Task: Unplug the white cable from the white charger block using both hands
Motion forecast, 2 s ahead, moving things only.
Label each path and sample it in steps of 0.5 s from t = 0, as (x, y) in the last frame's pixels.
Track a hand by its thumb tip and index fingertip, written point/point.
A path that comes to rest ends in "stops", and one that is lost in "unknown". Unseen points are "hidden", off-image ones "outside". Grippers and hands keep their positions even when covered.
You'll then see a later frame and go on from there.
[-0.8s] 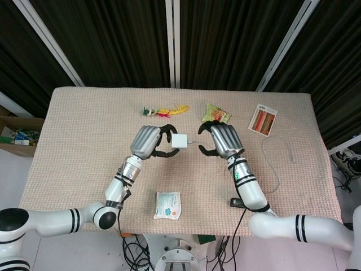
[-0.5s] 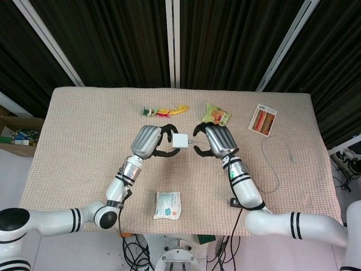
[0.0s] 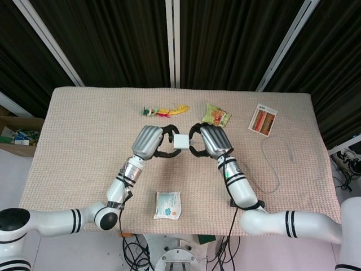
white charger block: (181, 142) (180, 142) (176, 141) (166, 143) (161, 147)
left robot hand: (180, 151)/(178, 133) (179, 151)/(178, 134) (175, 150)/(173, 133) (164, 151)/(164, 135) (157, 154)/(160, 139)
right robot hand: (191, 146)/(190, 139) (191, 146)/(192, 140) (199, 143)/(200, 138) (210, 140)/(211, 135) (210, 141)/(212, 136)

